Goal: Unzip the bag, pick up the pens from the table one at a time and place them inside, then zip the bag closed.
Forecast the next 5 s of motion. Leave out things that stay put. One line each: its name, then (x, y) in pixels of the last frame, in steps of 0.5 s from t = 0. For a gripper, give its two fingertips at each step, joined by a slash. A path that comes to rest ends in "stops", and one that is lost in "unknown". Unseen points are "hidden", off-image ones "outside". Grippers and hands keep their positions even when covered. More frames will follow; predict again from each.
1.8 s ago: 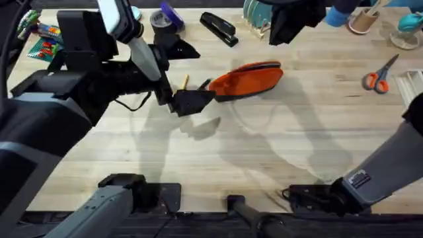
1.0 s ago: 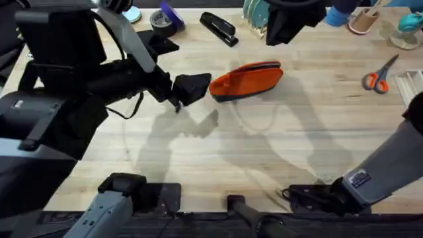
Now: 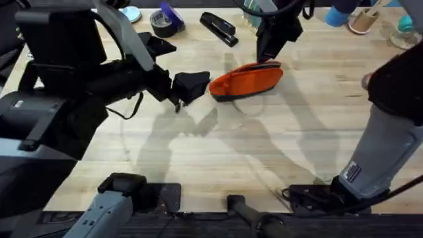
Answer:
robot's left gripper: (176, 49)/(205, 70) (176, 49)/(205, 70) (176, 49)/(205, 70) (176, 49)/(205, 70) (176, 49)/(205, 70) (176, 49)/(205, 70) (159, 56)/(190, 72) (158, 63)/(187, 75) (164, 64)/(190, 75) (169, 72)/(187, 79) (170, 79)/(186, 85)
robot's right gripper: (257, 60)/(257, 60) (251, 66)/(251, 66) (250, 77)/(250, 77) (252, 90)/(248, 70) (251, 90)/(248, 70) (248, 64)/(252, 41) (239, 44)/(260, 30) (240, 46)/(262, 34) stops

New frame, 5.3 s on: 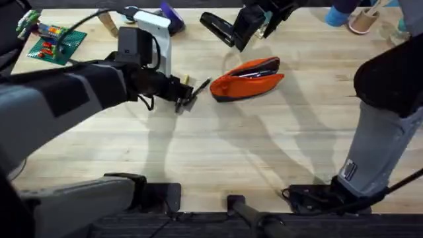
yellow pen: (182, 93) (181, 93) (184, 89) (201, 72) (217, 54) (243, 46) (266, 55) (260, 70) (254, 78) (252, 77) hidden
robot's left gripper: (171, 84)/(186, 89) (180, 87)/(184, 88) (183, 87)/(183, 87) (182, 84)/(182, 84) (194, 57)/(195, 57) (247, 37)/(247, 37) (267, 55)/(267, 55) (261, 70)/(261, 70) (255, 76)/(255, 76) (253, 76)/(253, 76) (244, 62)/(260, 86)
robot's right gripper: (240, 47)/(263, 35) (240, 47)/(263, 35) (240, 46)/(264, 35) (266, 15)/outside (311, 45)/(353, 26) (328, 54)/(374, 36) stops

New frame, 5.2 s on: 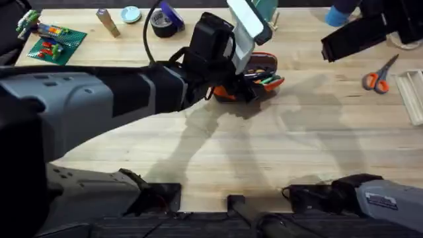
black pen: hidden (196, 93) (196, 93) (196, 93) (196, 93) (196, 93) (198, 93) (198, 88) (196, 77) (211, 39) (228, 40)
robot's left gripper: (245, 58)/(262, 83) (225, 52)/(246, 77) (187, 72)/(211, 92) (180, 79)/(204, 98) (183, 90)/(204, 107) (186, 93)/(205, 108) (199, 99)/(201, 100) (198, 97)/(198, 97) (192, 78)/(192, 78) (201, 39)/(201, 39) (234, 37)/(234, 37)

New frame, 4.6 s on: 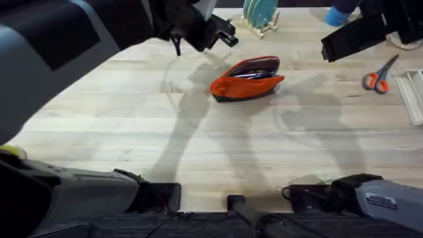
black pen: (214, 32) (231, 42) (248, 53) (266, 63) (262, 67) (258, 70) (256, 72) stops
robot's left gripper: (208, 34)/(208, 35) (240, 37)/(240, 38) (255, 42)/(255, 42) (258, 63)/(258, 63) (249, 75)/(249, 75) (241, 62)/(258, 83) (244, 59)/(261, 80) (248, 26)/(269, 55) (210, 35)/(234, 60) (191, 51)/(212, 77) (182, 50)/(204, 81)

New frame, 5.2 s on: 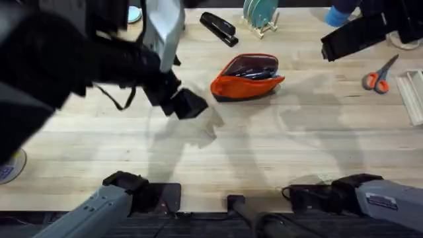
robot's left gripper: (181, 64)/(202, 95) (180, 72)/(201, 98) (182, 74)/(199, 103) (178, 68)/(194, 100) (176, 67)/(192, 99) (183, 73)/(195, 102) stops
robot's right gripper: (327, 51)/(373, 33) (327, 51)/(373, 34) (327, 51)/(373, 33) (320, 52)/(362, 36) (289, 52)/(325, 40) (263, 57)/(304, 41) (262, 64)/(308, 47) (276, 75)/(322, 68) (261, 92)/(300, 87) (232, 98)/(269, 88) (216, 92)/(250, 84)

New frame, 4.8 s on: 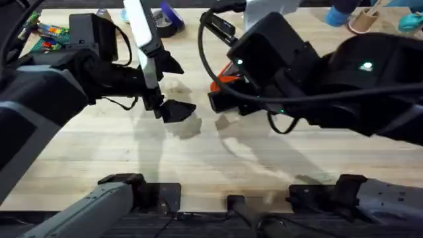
robot's right gripper: (223, 95)/(258, 84) (214, 92)/(248, 88) (206, 92)/(238, 92) (199, 90)/(229, 91) (199, 86)/(229, 87) (206, 83)/(228, 85) (217, 82)/(224, 83) (221, 84)/(221, 84) (222, 83)/(222, 83) (222, 77)/(222, 77) (220, 73)/(220, 73)

